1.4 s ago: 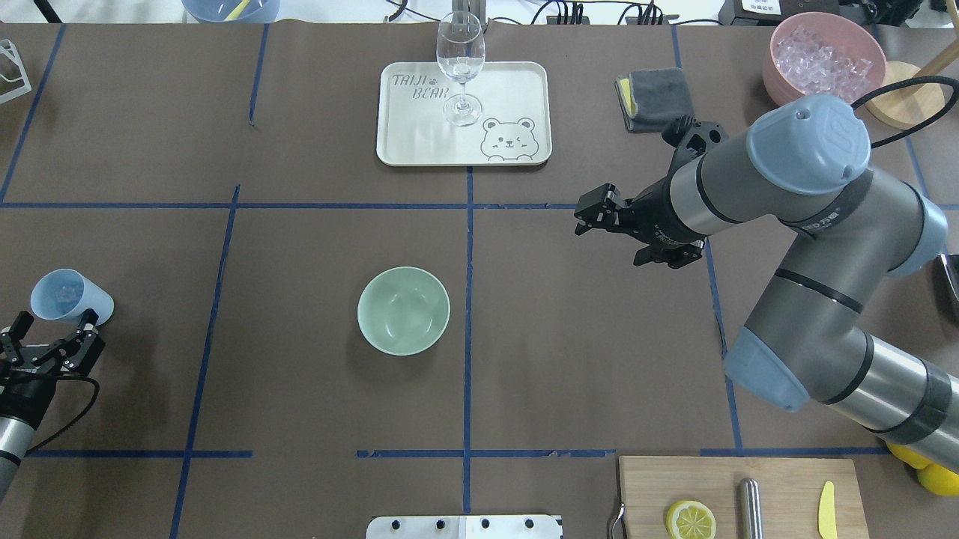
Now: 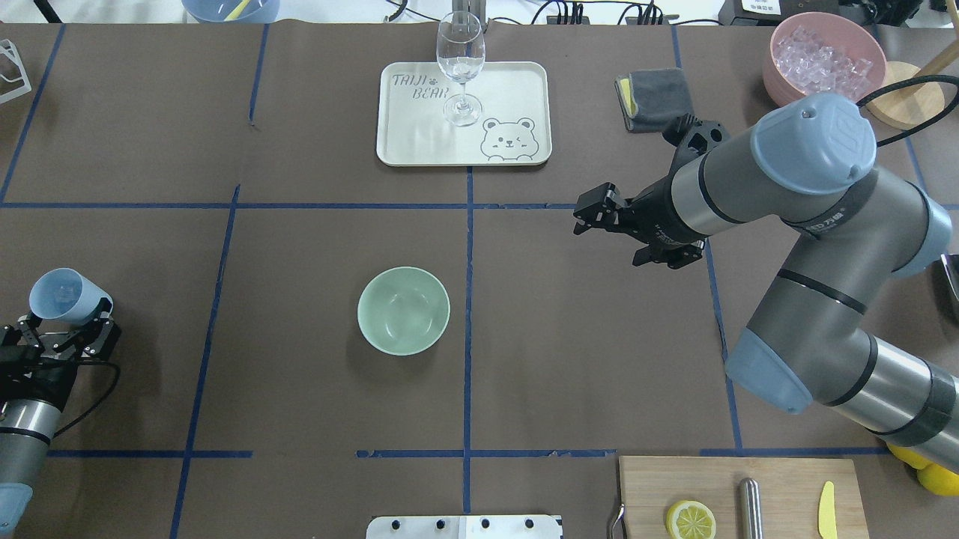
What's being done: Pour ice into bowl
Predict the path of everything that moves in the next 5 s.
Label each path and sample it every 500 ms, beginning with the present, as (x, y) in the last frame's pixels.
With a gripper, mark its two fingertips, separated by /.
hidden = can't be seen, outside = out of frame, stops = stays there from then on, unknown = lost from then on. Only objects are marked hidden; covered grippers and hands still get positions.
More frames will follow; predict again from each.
light blue cup: (70, 296) (68, 295) (67, 290) (68, 283) (97, 268) (160, 254) (231, 254) (333, 270) (363, 279) stops
ice cubes: (67, 296) (67, 295) (67, 290) (68, 285) (97, 270) (160, 256) (232, 256) (336, 273) hidden hidden hidden
robot's left gripper: (45, 303)/(106, 301) (61, 293)/(120, 290) (59, 288)/(115, 284) (68, 280)/(110, 278) (88, 258)/(131, 264) (171, 238)/(216, 250) (214, 228)/(261, 247) (313, 244)/(350, 267) (346, 246)/(363, 272) (360, 254)/(357, 278) (365, 254)/(348, 273)
robot's right gripper: (580, 229)/(634, 258) (579, 229)/(633, 257) (578, 229)/(632, 257) (576, 228)/(629, 257) (575, 227)/(629, 255) (587, 212)/(640, 242) (601, 205)/(654, 235) (610, 203)/(663, 234) (611, 201)/(664, 232) (616, 198)/(668, 230) (622, 197)/(675, 228)

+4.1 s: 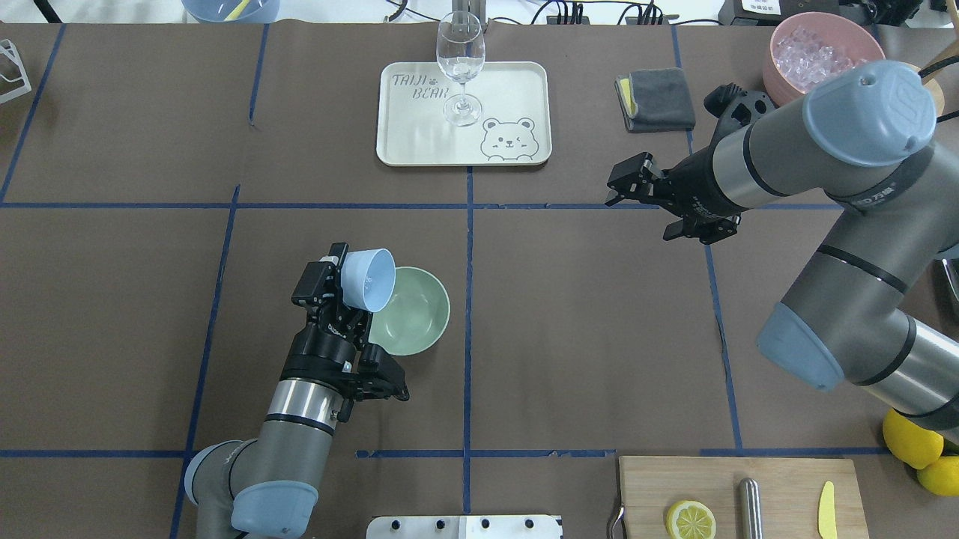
light blue cup: (366, 280) (362, 282) (358, 283) (350, 283) (324, 275) (296, 268) (261, 265) (206, 273) (123, 284) (65, 287) (20, 285)
robot's left gripper: (348, 247)/(363, 273) (361, 255)/(356, 278) (365, 254)/(347, 273) (364, 253)/(344, 270) (321, 237)/(323, 259) (266, 233)/(302, 256) (238, 237)/(289, 254) (192, 248)/(243, 264) (100, 253)/(152, 273) (16, 252)/(72, 274) outside/(47, 271)

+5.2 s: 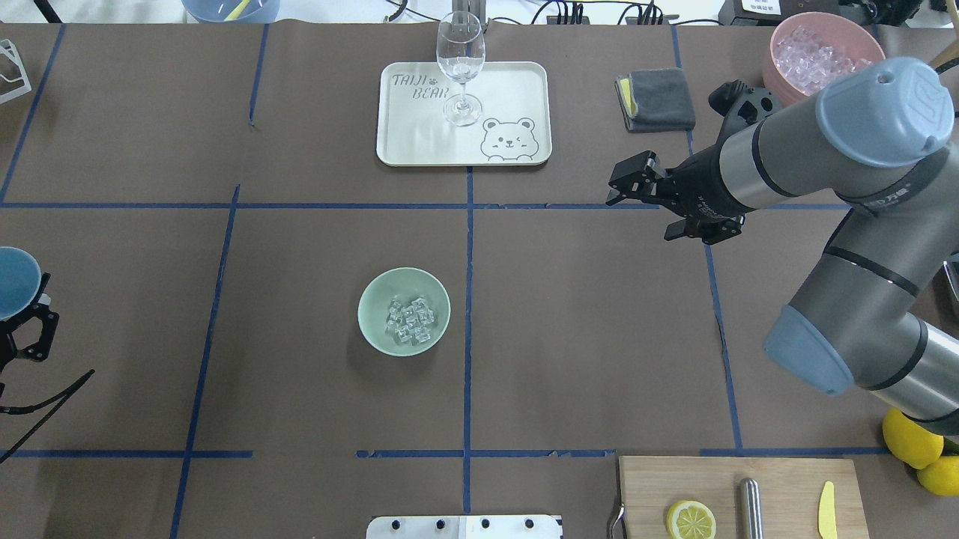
light blue cup: (6, 284) (10, 278) (42, 241) (60, 220) (55, 226) (49, 234) (63, 247) (91, 261) (117, 273) (142, 287) (155, 307)
robot's left gripper: outside/(42, 272) outside/(48, 260) (21, 208)/(84, 222) (44, 192)/(108, 203) (38, 198)/(100, 211) (20, 203)/(80, 221) (32, 212)/(86, 232) (67, 228)/(110, 249) (95, 236)/(125, 257) (119, 252)/(147, 273) (139, 277)/(176, 297)

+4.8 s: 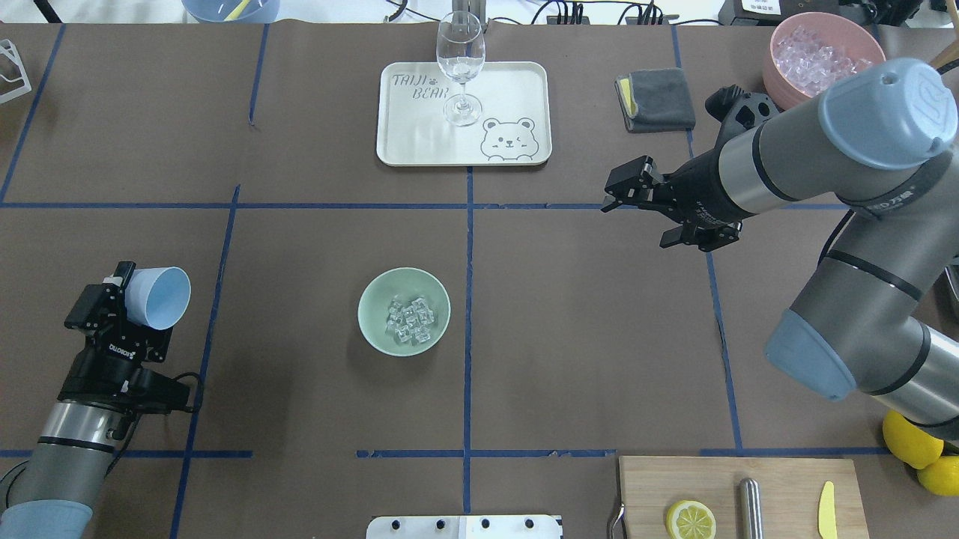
light blue cup: (156, 296) (155, 318) (153, 340) (155, 356) (152, 358) (150, 358) (150, 358) (149, 358) (107, 367) (65, 381) (66, 376)
robot's left gripper: (133, 264)/(164, 285) (139, 290)/(182, 310) (133, 317)/(181, 334) (137, 328)/(182, 345) (132, 329)/(178, 346) (131, 328)/(176, 345) (131, 328)/(176, 345) (129, 329)/(178, 347) (119, 330)/(183, 354) stops
robot's right gripper: (607, 207)/(661, 239) (609, 208)/(663, 241) (611, 210)/(665, 242) (612, 210)/(666, 242) (612, 209)/(666, 242) (616, 212)/(670, 244) (619, 206)/(673, 239) (630, 186)/(683, 220) (652, 160)/(706, 192) (711, 129)/(768, 158) (820, 126)/(882, 142)

